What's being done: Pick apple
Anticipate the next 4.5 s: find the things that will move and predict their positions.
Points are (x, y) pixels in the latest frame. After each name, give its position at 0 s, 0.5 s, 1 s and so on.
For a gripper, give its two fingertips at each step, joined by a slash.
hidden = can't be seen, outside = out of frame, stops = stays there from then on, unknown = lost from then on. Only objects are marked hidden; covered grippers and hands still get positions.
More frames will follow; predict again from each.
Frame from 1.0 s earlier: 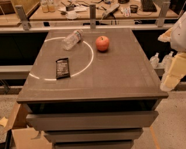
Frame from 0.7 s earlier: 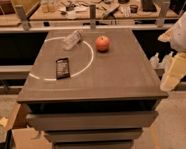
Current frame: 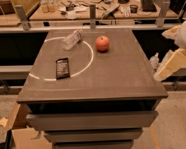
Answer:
red apple: (102, 44) (102, 44) (102, 44) (102, 44) (102, 44) (102, 44) (102, 44) (102, 44) (101, 44) (104, 37)
robot gripper: (156, 78)/(163, 34) (146, 63)/(162, 29) (142, 60)/(159, 28) (134, 58)/(151, 28) (125, 55)/(141, 29) (115, 53)/(132, 30) (107, 53)/(123, 32) (100, 52)/(113, 35) (96, 49)/(101, 39) (99, 42)/(105, 32)

